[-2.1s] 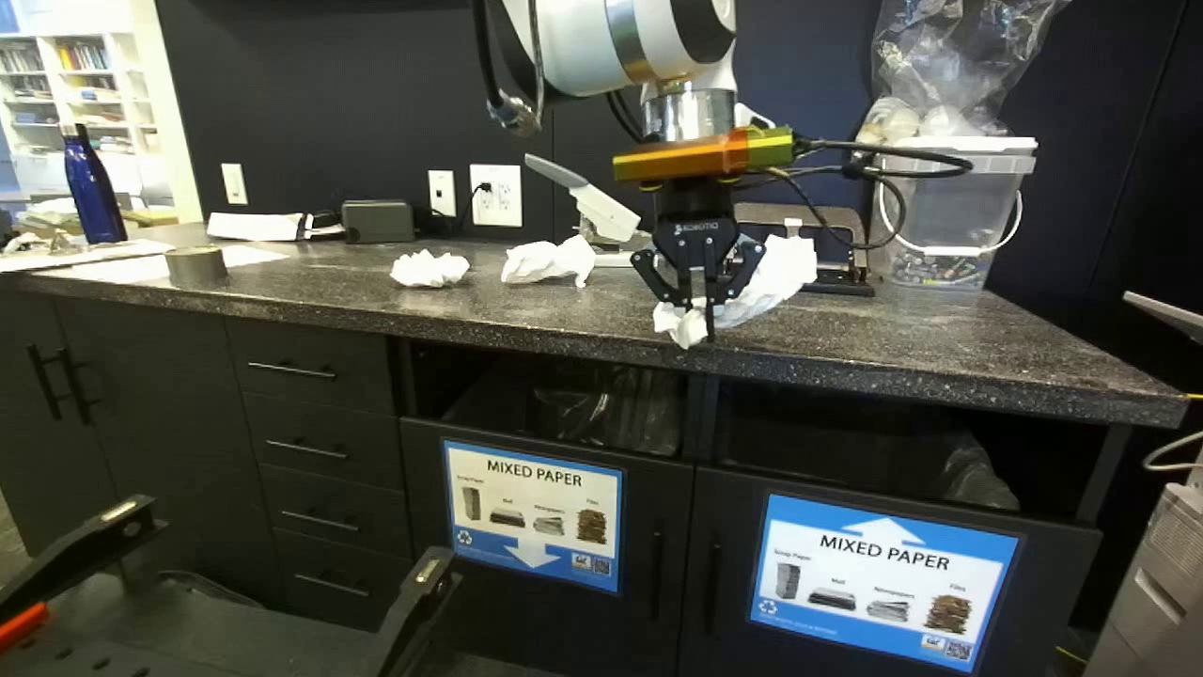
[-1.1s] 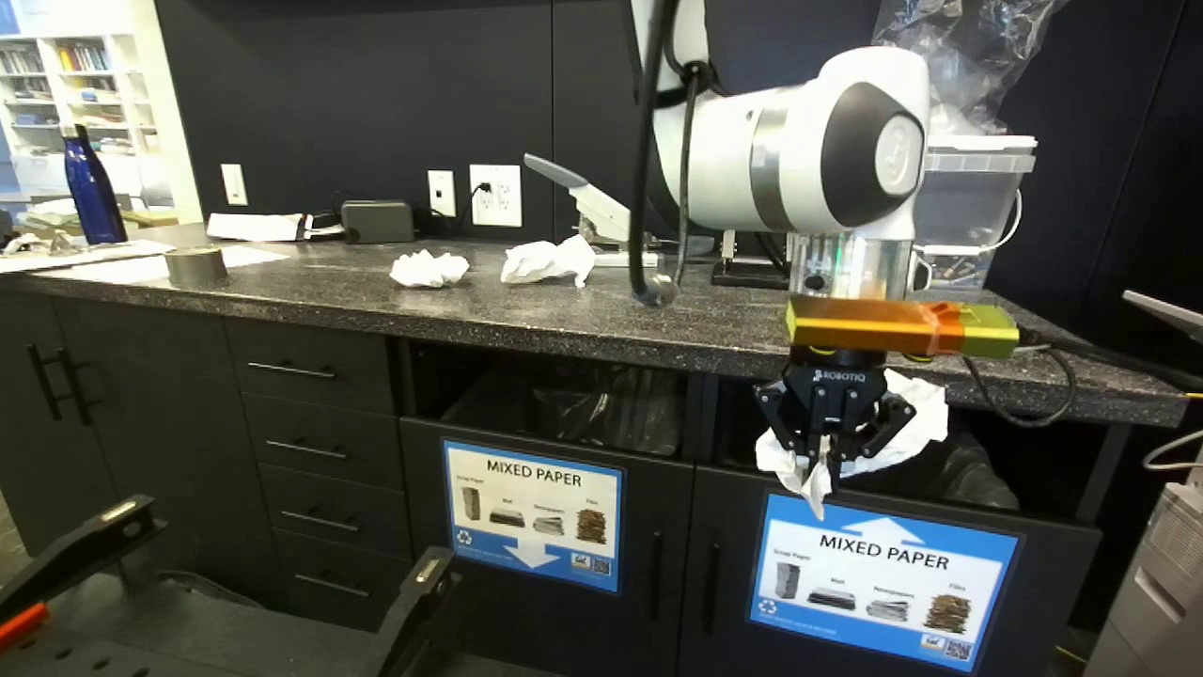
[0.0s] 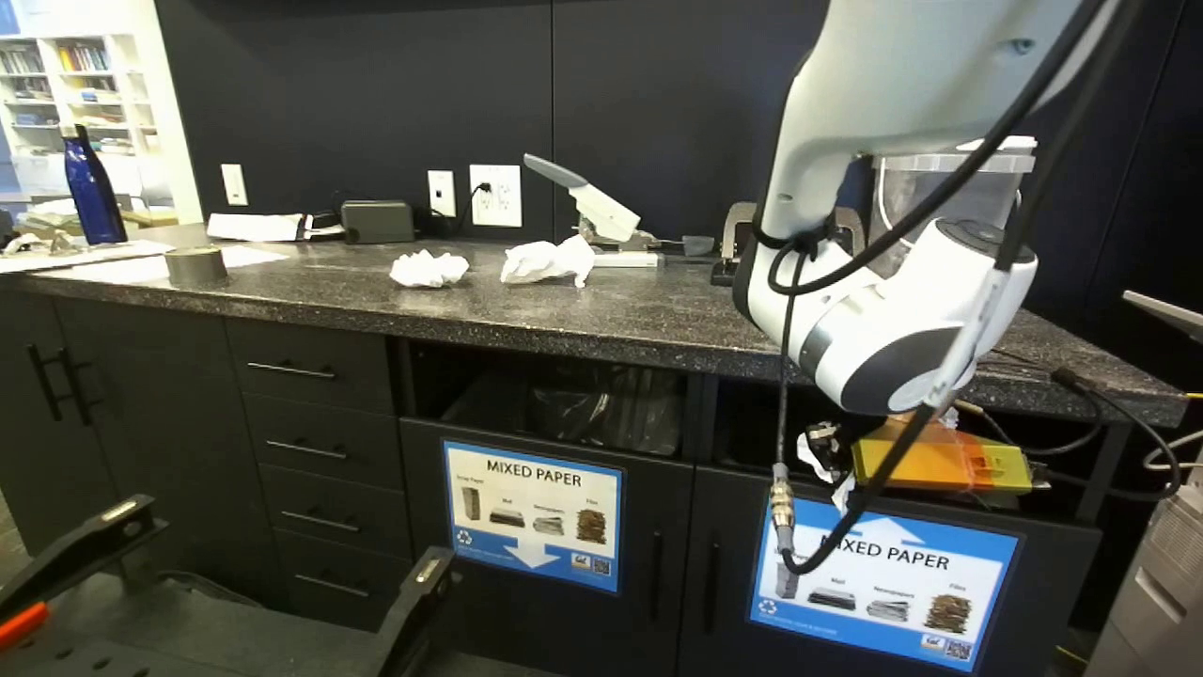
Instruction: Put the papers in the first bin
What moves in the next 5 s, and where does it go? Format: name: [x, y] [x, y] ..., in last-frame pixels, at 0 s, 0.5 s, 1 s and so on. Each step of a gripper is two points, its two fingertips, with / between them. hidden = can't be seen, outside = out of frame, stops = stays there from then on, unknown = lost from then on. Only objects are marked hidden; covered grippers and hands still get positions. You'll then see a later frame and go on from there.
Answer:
gripper: [849, 484]/[837, 483] [859, 448]/[849, 445] [860, 444]/[849, 441] [873, 463]/[863, 460] [857, 471]/[847, 468] [853, 465]/[843, 462] [831, 452]/[823, 449] [816, 449]/[801, 443] [840, 457]/[793, 441] [872, 473]/[811, 457] [900, 452]/[833, 443]

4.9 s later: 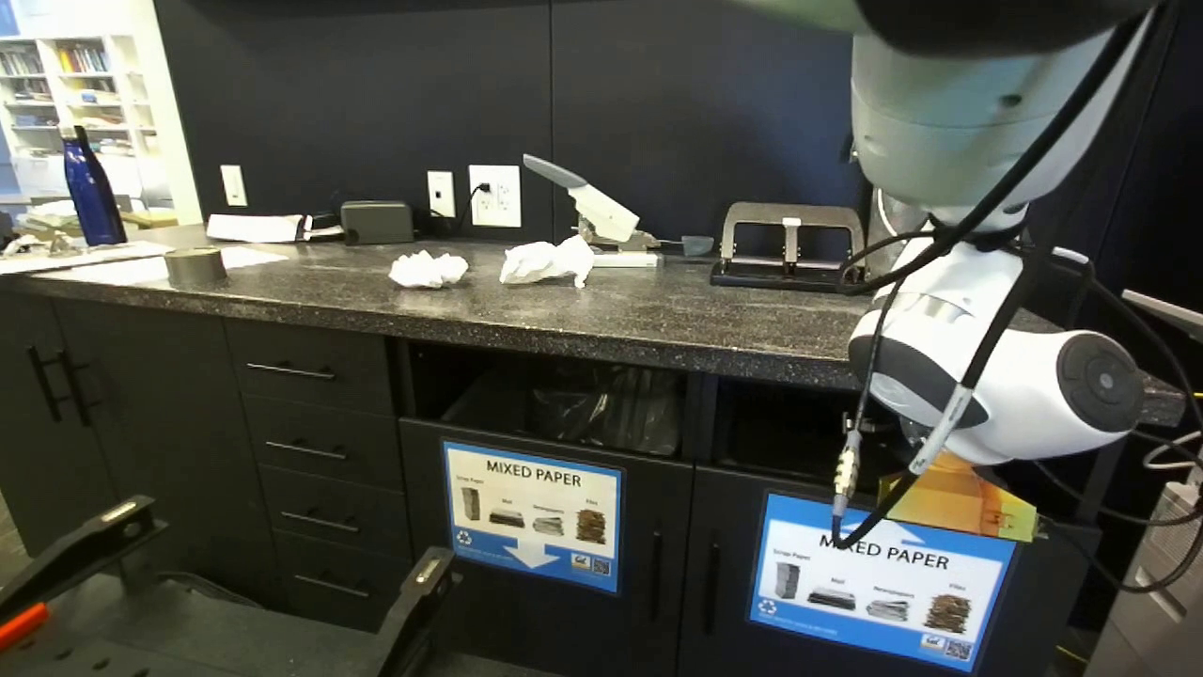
gripper: [895, 451]/[829, 441] [958, 465]/[875, 458] [962, 422]/[866, 415] [851, 347]/[759, 350] [720, 274]/[644, 281] [608, 193]/[545, 192] [600, 210]/[546, 202] [599, 246]/[553, 232] [564, 263]/[524, 249] [555, 267]/[520, 252] [567, 266]/[533, 250]

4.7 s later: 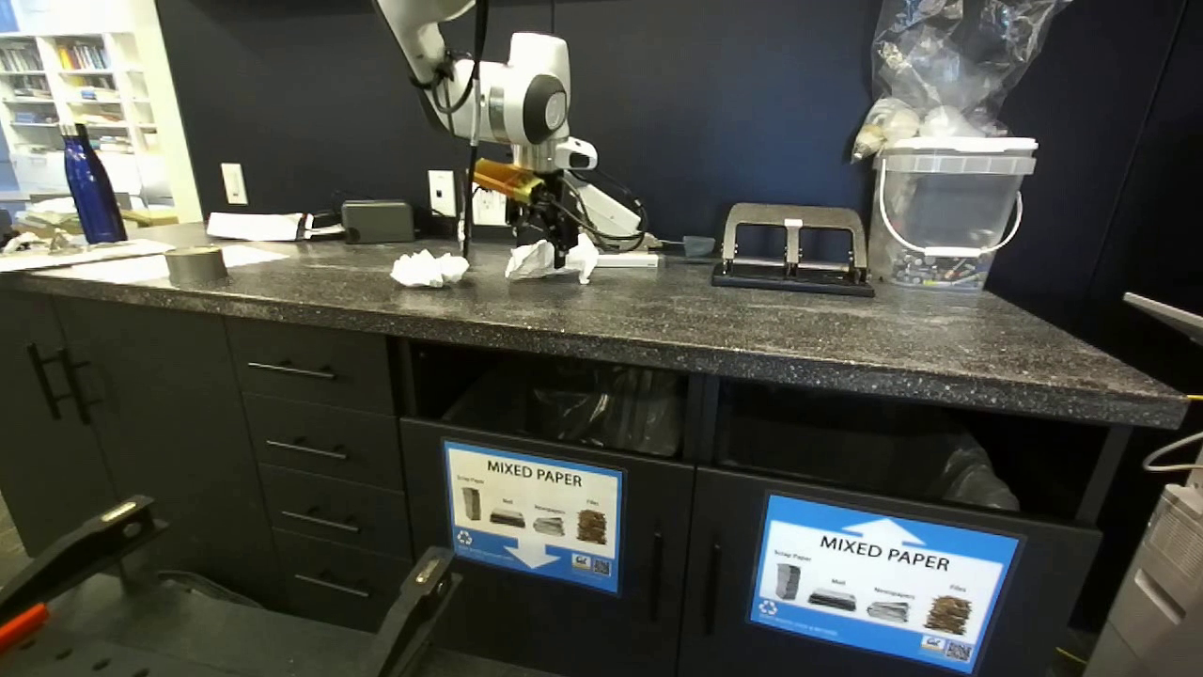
crumpled white paper: [553, 259] [557, 261] [558, 261] [559, 261] [564, 262] [570, 265] [592, 273] [628, 282] [674, 293] [728, 315] [797, 376]
gripper: [560, 266]/[525, 250] [567, 268]/[534, 252] [566, 271]/[535, 254] [563, 271]/[543, 259] [558, 270]/[554, 267] [564, 280]/[560, 279] [583, 288]/[578, 288] [623, 292]/[616, 292] [664, 297]/[657, 297] [726, 318]/[716, 318] [803, 381]/[789, 380]

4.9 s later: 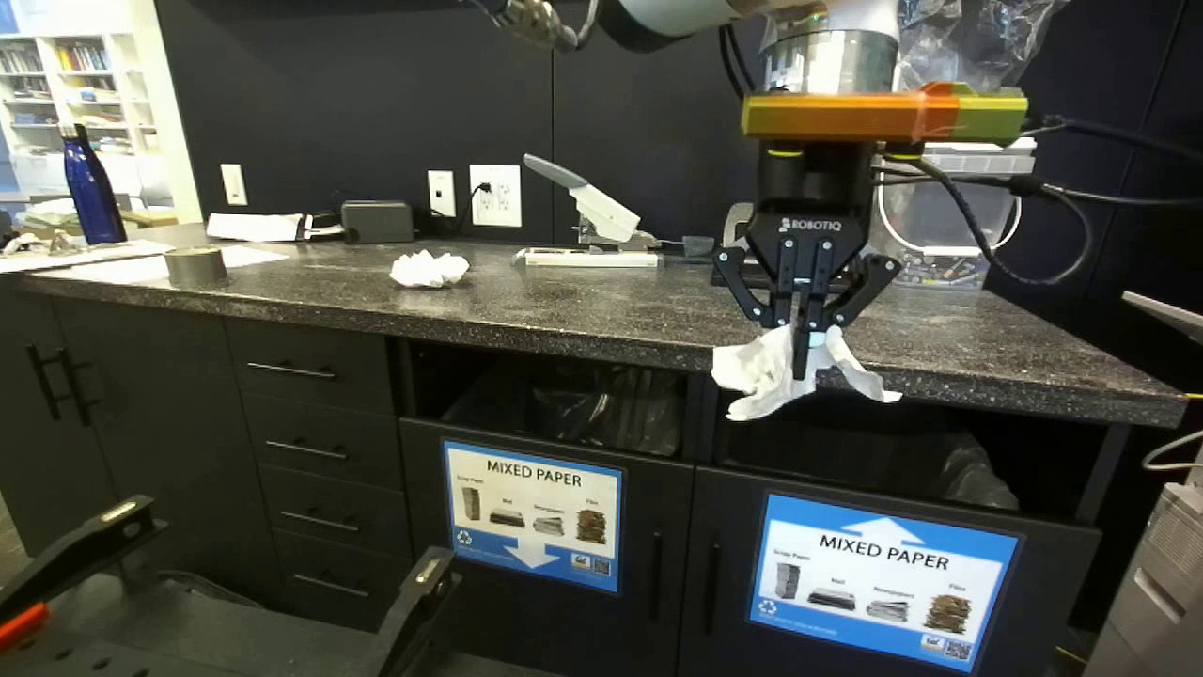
crumpled white paper: [795, 370] [810, 415] [825, 459] [835, 445] [835, 440] hidden hidden hidden hidden hidden hidden
gripper: [796, 373]/[782, 372] [814, 447]/[803, 447] [828, 470]/[818, 471] [838, 445]/[829, 445] [843, 437]/[835, 436] [838, 428]/[830, 427] [857, 462]/[849, 461] [859, 461]/[851, 459] [868, 457]/[853, 453] [884, 467]/[829, 453] [917, 469]/[842, 461]

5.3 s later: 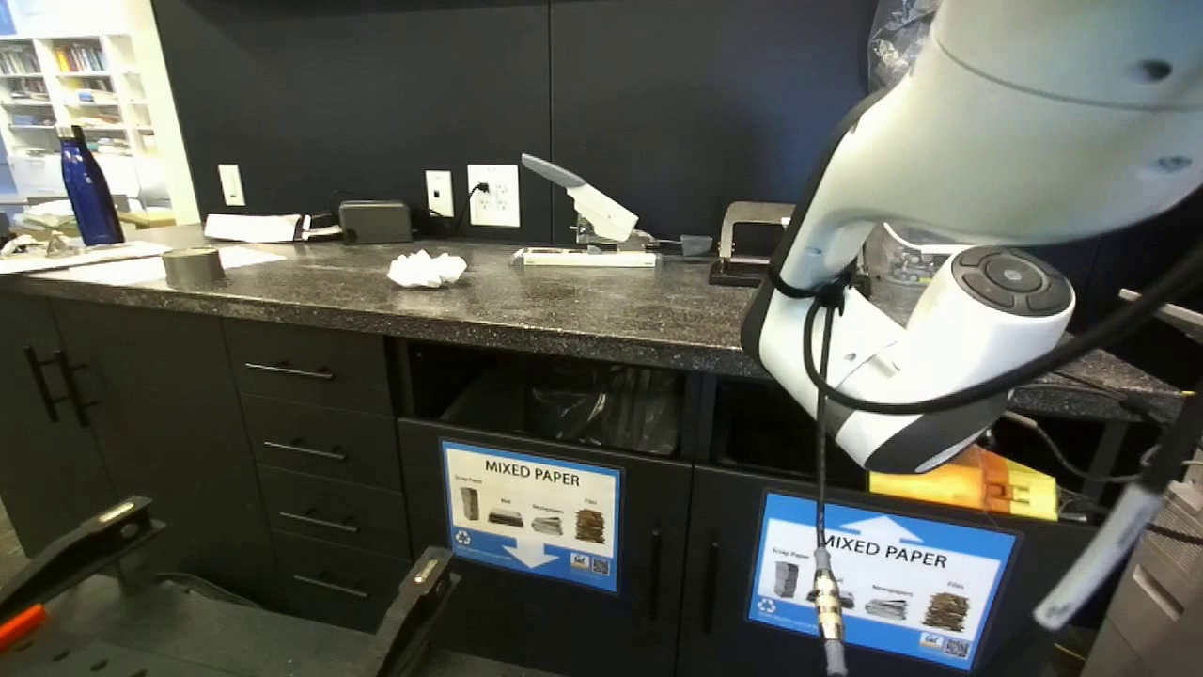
gripper: [934, 463]/[854, 454] [975, 450]/[879, 441] [867, 347]/[778, 350] [657, 244]/[585, 246] [549, 235]/[485, 232] [516, 252]/[460, 252] [486, 260]/[436, 259] [473, 270]/[425, 271] [467, 275]/[421, 277] [455, 277]/[431, 278] [455, 278]/[449, 278]

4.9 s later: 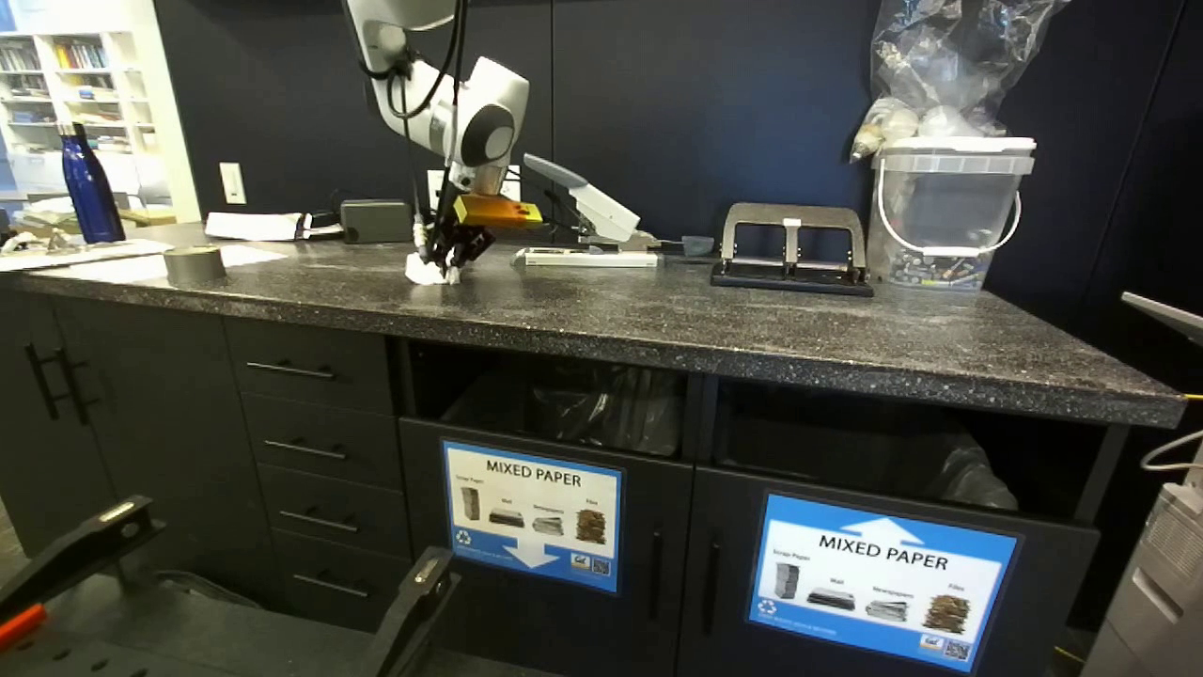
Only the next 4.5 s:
small crumpled white paper ball: [432, 269] [461, 278] [489, 288] [503, 304] [497, 338] [489, 413] [525, 451] [558, 462] [558, 461] hidden
gripper: [452, 278]/[445, 278] [489, 282]/[484, 282] [514, 295]/[508, 295] [523, 316]/[516, 316] [513, 353]/[505, 353] [502, 434]/[493, 433] [540, 475]/[532, 474] [577, 479]/[571, 478] [580, 466]/[574, 466] [578, 466]/[572, 466]

